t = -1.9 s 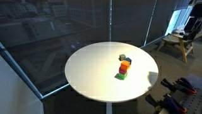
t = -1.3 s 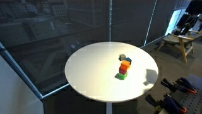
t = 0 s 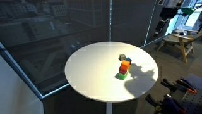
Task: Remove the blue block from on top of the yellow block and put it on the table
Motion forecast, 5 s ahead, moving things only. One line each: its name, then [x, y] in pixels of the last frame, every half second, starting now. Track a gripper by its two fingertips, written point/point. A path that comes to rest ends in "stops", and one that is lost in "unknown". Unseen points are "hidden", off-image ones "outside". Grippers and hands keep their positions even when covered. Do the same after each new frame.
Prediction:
gripper: [159, 35]/[155, 38] [150, 39]/[146, 42] [148, 40]/[144, 44] [148, 40]/[144, 44] [146, 40]/[141, 44] [143, 43]/[136, 45] [141, 44]/[133, 46] [138, 47]/[130, 49] [136, 49]/[128, 51] [134, 51]/[126, 53] [133, 54]/[126, 56]

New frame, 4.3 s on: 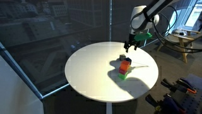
blue block: [128, 61] [128, 61] [128, 61] [128, 61] [128, 61] [128, 61] [129, 61] [128, 60] [129, 57] [131, 53] [132, 49]
gripper: [135, 50]/[127, 52] [133, 52]/[126, 55] [133, 55]/[126, 57] [133, 57]/[126, 59] [133, 58]/[126, 60] [133, 58]/[126, 61] [132, 60]/[127, 61] [131, 58]/[127, 60] [131, 54]/[127, 56] [134, 52]/[130, 54] [135, 47]/[131, 49]

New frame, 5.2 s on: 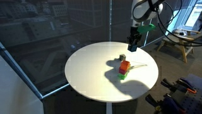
blue block: [132, 48] [134, 49] [136, 51] [138, 54] [140, 57] [141, 59] [141, 61] [139, 62] [137, 63] [137, 65] [137, 67]
gripper: [136, 46]/[131, 48] [138, 47]/[134, 49] [140, 49]/[136, 51] [142, 51]/[139, 54] [143, 54]/[139, 57] [143, 58]/[140, 60] [143, 59]/[140, 62] [141, 60]/[138, 62] [140, 61]/[137, 63] [140, 61]/[136, 64] [141, 60]/[135, 63]

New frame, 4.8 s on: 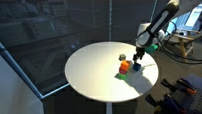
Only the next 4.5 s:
gripper: [140, 60]/[135, 63] [141, 58]/[135, 62] [140, 55]/[135, 58] [143, 53]/[137, 56] [144, 50]/[138, 53] [142, 48]/[136, 51] [140, 46]/[132, 49] [142, 43]/[134, 46] [146, 40]/[138, 44] [146, 39]/[139, 43]

